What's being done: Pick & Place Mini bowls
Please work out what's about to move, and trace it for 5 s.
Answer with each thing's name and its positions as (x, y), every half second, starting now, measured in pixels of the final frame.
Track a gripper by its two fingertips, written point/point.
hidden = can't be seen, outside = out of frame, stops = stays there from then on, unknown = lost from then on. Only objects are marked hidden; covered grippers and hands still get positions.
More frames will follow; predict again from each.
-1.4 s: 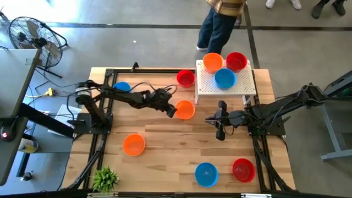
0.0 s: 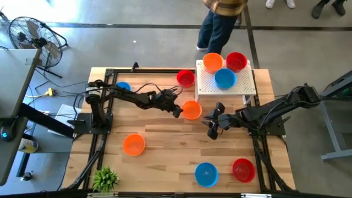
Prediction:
orange mini bowl: (191, 110) (189, 112) (187, 113) (184, 115) (188, 117) (188, 119) (188, 121) (188, 123) (187, 111) (196, 77) (210, 62)
robot's left gripper: (180, 107)/(183, 110) (182, 106)/(185, 109) (181, 108)/(183, 110) (179, 109)/(179, 109) (182, 109)/(182, 109) (183, 111)/(183, 111) (184, 112)/(184, 113) (178, 104)/(180, 108) (168, 103)/(169, 107) (165, 105)/(165, 105) (165, 105)/(165, 105)
robot's right gripper: (202, 122)/(203, 118) (201, 122)/(202, 118) (201, 123)/(202, 119) (201, 120)/(203, 116) (195, 128)/(196, 121) (196, 129)/(194, 126) (196, 128)/(195, 128) (195, 132)/(195, 132) (192, 125)/(192, 125) (195, 90)/(195, 90) (209, 65)/(209, 65)

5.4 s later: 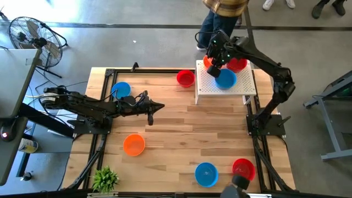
red mini bowl: (244, 170) (244, 170) (244, 170) (244, 170) (244, 170) (244, 170) (244, 170) (243, 168) (238, 160) (234, 151) (229, 143)
robot's right gripper: (212, 64)/(212, 64) (210, 67)/(211, 67) (210, 68)/(211, 65) (200, 69)/(200, 68) (182, 93)/(182, 93) (199, 123)/(199, 123) (223, 145)/(223, 144) (238, 160)/(238, 153) (237, 164)/(235, 160) (239, 158)/(238, 157) (232, 132)/(232, 132)

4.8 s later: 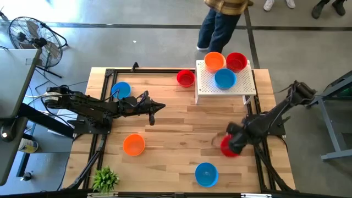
red mini bowl: (231, 146) (225, 138) (219, 130) (217, 128) (217, 128) (217, 128) (214, 125) (220, 91) (232, 65) (236, 61) (237, 60)
robot's right gripper: (237, 138)/(237, 138) (227, 130)/(227, 130) (223, 125)/(226, 122) (209, 137)/(212, 132) (210, 135)/(213, 132) (212, 137)/(212, 137) (212, 137)/(212, 137) (213, 104)/(213, 104) (228, 67)/(228, 67) (233, 63)/(233, 63) (231, 66)/(231, 66)

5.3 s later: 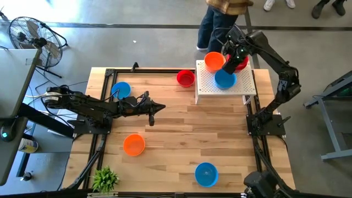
blue mini bowl: (121, 91) (121, 91) (121, 91) (121, 91) (121, 91) (121, 91) (121, 91) (121, 91) (121, 91) (134, 99) (147, 107)
robot's left gripper: (166, 106)/(166, 106) (166, 106)/(166, 106) (166, 106)/(166, 106) (166, 106)/(166, 106) (166, 106)/(166, 106) (165, 104)/(165, 104) (158, 99)/(158, 99) (138, 92)/(139, 93) (128, 93)/(132, 95) (138, 102)/(138, 102) (159, 119)/(159, 119)
robot's right gripper: (231, 65)/(231, 65) (230, 65)/(230, 65) (230, 66)/(232, 65) (224, 61)/(225, 61) (214, 59)/(214, 59) (208, 73)/(208, 73) (207, 95)/(207, 95) (206, 105)/(206, 105) stops

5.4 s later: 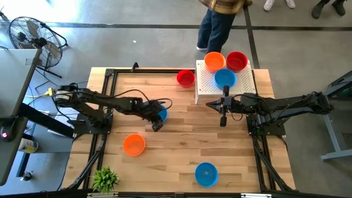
blue mini bowl: (158, 114) (159, 114) (160, 114) (162, 116) (169, 119) (175, 122) (176, 123) (175, 124) (180, 119) (184, 114) (199, 91)
robot's left gripper: (161, 118)/(163, 121) (153, 110)/(156, 115) (147, 110)/(151, 113) (154, 112)/(154, 112) (165, 111)/(165, 111) (172, 116)/(172, 116) (173, 116)/(173, 116) (173, 116)/(174, 116) (173, 105)/(174, 111) (161, 103)/(163, 107) (159, 106)/(159, 107)
robot's right gripper: (206, 104)/(206, 104) (206, 105)/(206, 105) (206, 105)/(206, 105) (206, 107)/(206, 107) (203, 118)/(203, 118) (191, 134)/(190, 129) (184, 132)/(182, 128) (184, 132)/(183, 131) (184, 133)/(184, 133) (187, 129)/(187, 129) (201, 104)/(201, 104)

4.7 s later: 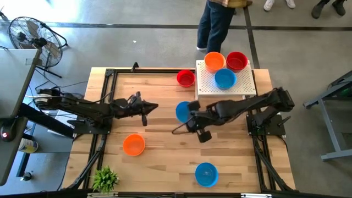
blue mini bowl: (186, 112) (209, 85) (224, 78) hidden hidden hidden (225, 78) stops
robot's left gripper: (159, 105)/(159, 105) (159, 106)/(159, 107) (159, 107)/(159, 107) (159, 107)/(159, 107) (159, 107)/(159, 107) (159, 107)/(159, 107) (159, 108)/(159, 109) (159, 115)/(159, 116) (147, 129)/(146, 132) (130, 133)/(131, 137) (131, 136)/(131, 138)
robot's right gripper: (190, 123)/(190, 123) (210, 92)/(210, 92) (223, 84)/(223, 84) (221, 85)/(221, 85) (221, 86)/(221, 84) (221, 82)/(221, 82) (213, 89)/(213, 89) (206, 108)/(206, 108) (205, 115)/(205, 115) stops

